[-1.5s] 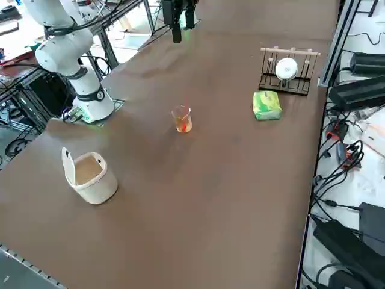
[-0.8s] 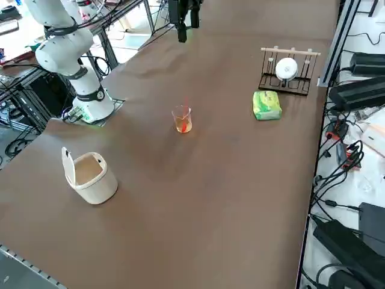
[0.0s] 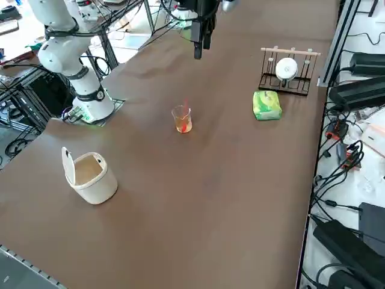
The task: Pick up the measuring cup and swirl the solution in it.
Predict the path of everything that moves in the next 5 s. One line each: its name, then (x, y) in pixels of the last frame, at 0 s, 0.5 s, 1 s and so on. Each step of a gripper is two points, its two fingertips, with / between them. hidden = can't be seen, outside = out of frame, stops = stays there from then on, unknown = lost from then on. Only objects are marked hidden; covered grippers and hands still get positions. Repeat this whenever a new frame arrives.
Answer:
gripper: (197, 59)/(206, 50) (195, 76)/(202, 68) (193, 88)/(200, 83) (190, 95)/(196, 91) (189, 100)/(195, 97) (186, 102)/(191, 99) (184, 103)/(189, 101) (184, 104)/(189, 102) (182, 105)/(187, 103) stops

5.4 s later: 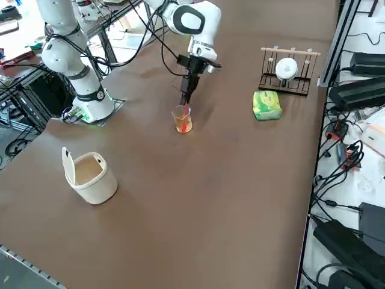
red plastic spoon: (185, 117) (185, 117) (185, 117) (185, 117) (185, 116) (186, 116) (186, 113) (187, 109) (188, 111) stops
gripper: (183, 105)/(186, 103) (184, 105)/(187, 104) (185, 105)/(187, 104) (184, 105)/(187, 104) (184, 105)/(186, 104) (187, 103)/(187, 103) (191, 98)/(191, 98) (189, 97)/(189, 97) (185, 99)/(186, 99) (184, 103)/(184, 103) (189, 101)/(189, 101)

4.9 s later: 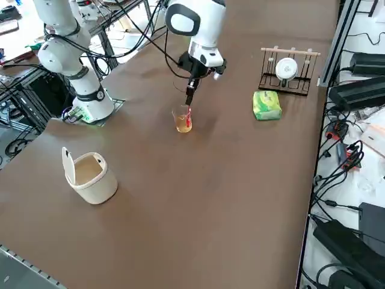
red plastic spoon: (189, 113) (184, 113) (180, 112) (184, 112) (188, 112) (183, 114) (179, 117) (182, 116) (185, 114) (186, 115) (187, 116)
gripper: (189, 103)/(189, 102) (185, 99)/(185, 98) (180, 101)/(180, 100) (185, 105)/(185, 105) (190, 101)/(190, 101) (182, 102)/(182, 102) (180, 108)/(180, 108) (187, 106)/(187, 106) (185, 104)/(185, 104) (180, 109)/(180, 108) (182, 112)/(182, 111)

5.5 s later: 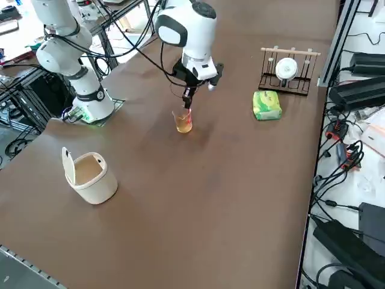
red plastic spoon: (188, 117) (184, 114) (181, 113) (184, 115) (186, 117) (185, 115) stops
gripper: (188, 106)/(188, 106) (182, 103)/(182, 103) (179, 106)/(179, 105) (184, 110)/(184, 110) (187, 107)/(187, 106) (188, 101)/(188, 101) (184, 102)/(184, 102) (182, 104)/(183, 104) (182, 107)/(183, 106) (182, 105)/(189, 100) (184, 96)/(192, 92)

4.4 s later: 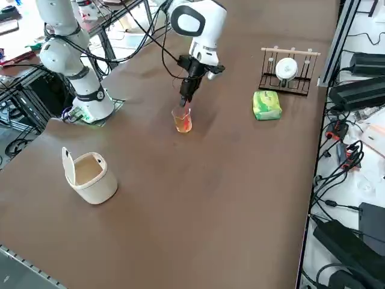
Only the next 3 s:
gripper: (182, 106)/(187, 103) (183, 97)/(192, 92) (188, 91)/(196, 86) (195, 82)/(203, 75) (195, 73)/(204, 61) (191, 64)/(201, 49) (178, 48)/(191, 33)

